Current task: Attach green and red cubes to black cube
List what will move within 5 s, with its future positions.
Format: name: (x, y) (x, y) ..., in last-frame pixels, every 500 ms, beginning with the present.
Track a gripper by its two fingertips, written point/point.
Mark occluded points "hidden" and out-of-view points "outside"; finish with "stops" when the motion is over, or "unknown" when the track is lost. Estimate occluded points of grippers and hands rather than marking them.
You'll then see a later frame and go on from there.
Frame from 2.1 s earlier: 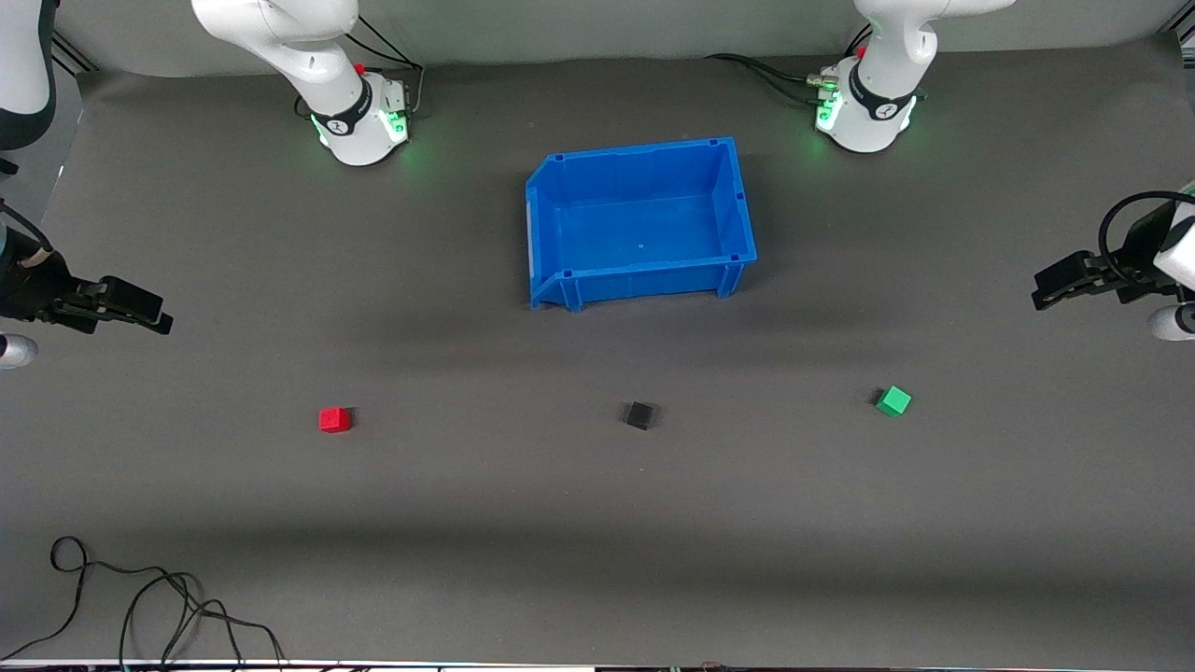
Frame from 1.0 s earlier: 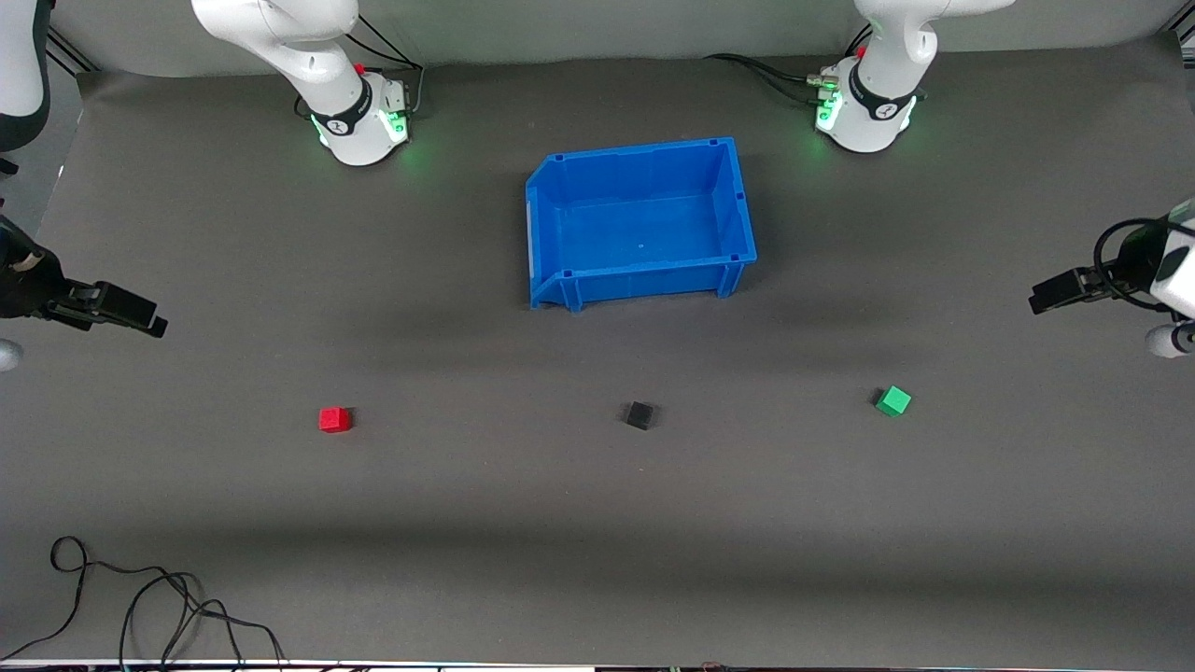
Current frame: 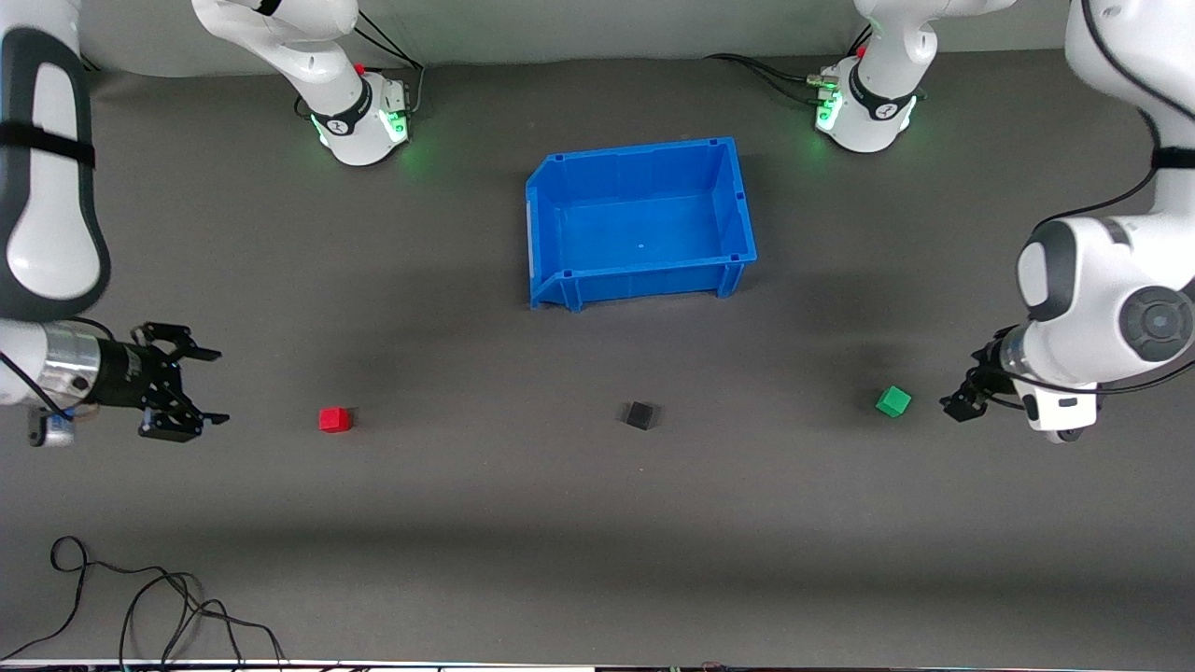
red cube: (334, 420) (334, 420) (334, 420) (334, 420) (333, 422) (339, 429) (390, 436) (490, 431) (563, 424) (604, 410) (615, 405)
green cube: (894, 399) (894, 399) (894, 399) (894, 399) (894, 399) (895, 404) (854, 412) (756, 414) (690, 417) (664, 419) (661, 420)
robot's left gripper: (946, 403)/(974, 361) (914, 425)/(931, 386) (894, 427)/(909, 389) (892, 420)/(907, 392) (895, 418)/(907, 395) (901, 417)/(910, 400) (875, 433)/(879, 413) (761, 430)/(765, 411) (692, 433)/(696, 415) (673, 438)/(677, 420) (668, 434)/(672, 416)
robot's right gripper: (219, 360)/(226, 418) (282, 392)/(277, 445) (318, 399)/(314, 448) (331, 402)/(329, 442) (335, 411)/(334, 433) (332, 417)/(331, 438) (387, 426)/(386, 449) (494, 421)/(491, 444) (574, 415)/(567, 436) (611, 401)/(603, 421) (618, 396)/(611, 416)

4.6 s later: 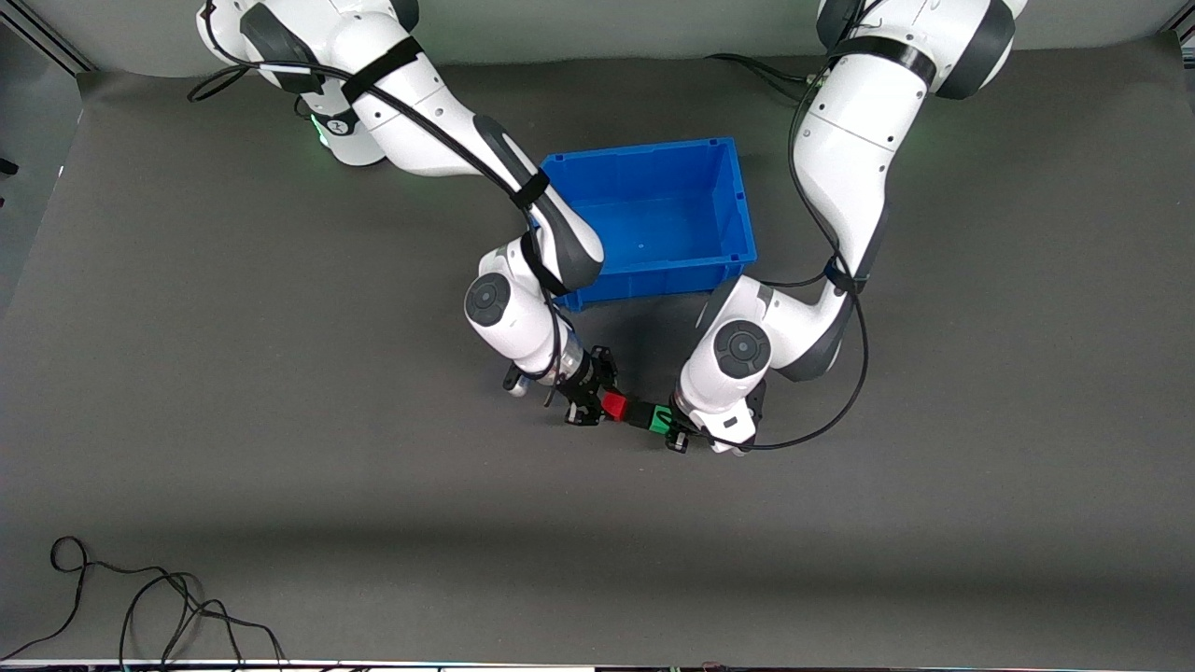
robot's left gripper: (669, 436)/(674, 418) (668, 434)/(672, 416) (668, 434)/(673, 417) (668, 435)/(673, 418) (682, 458)/(693, 411) (791, 457)/(816, 409) (907, 419)/(955, 384) (1011, 335)/(1077, 323) (1012, 324)/(1082, 320) (1008, 317)/(1080, 315) (1010, 327)/(1082, 325)
robot's right gripper: (616, 398)/(609, 418) (619, 397)/(611, 416) (621, 399)/(614, 418) (624, 399)/(615, 423) (616, 402)/(598, 449) (530, 407)/(531, 461) (380, 389)/(410, 439) (232, 352)/(284, 387) (117, 329)/(182, 345) (71, 317)/(146, 316) (87, 307)/(159, 304)

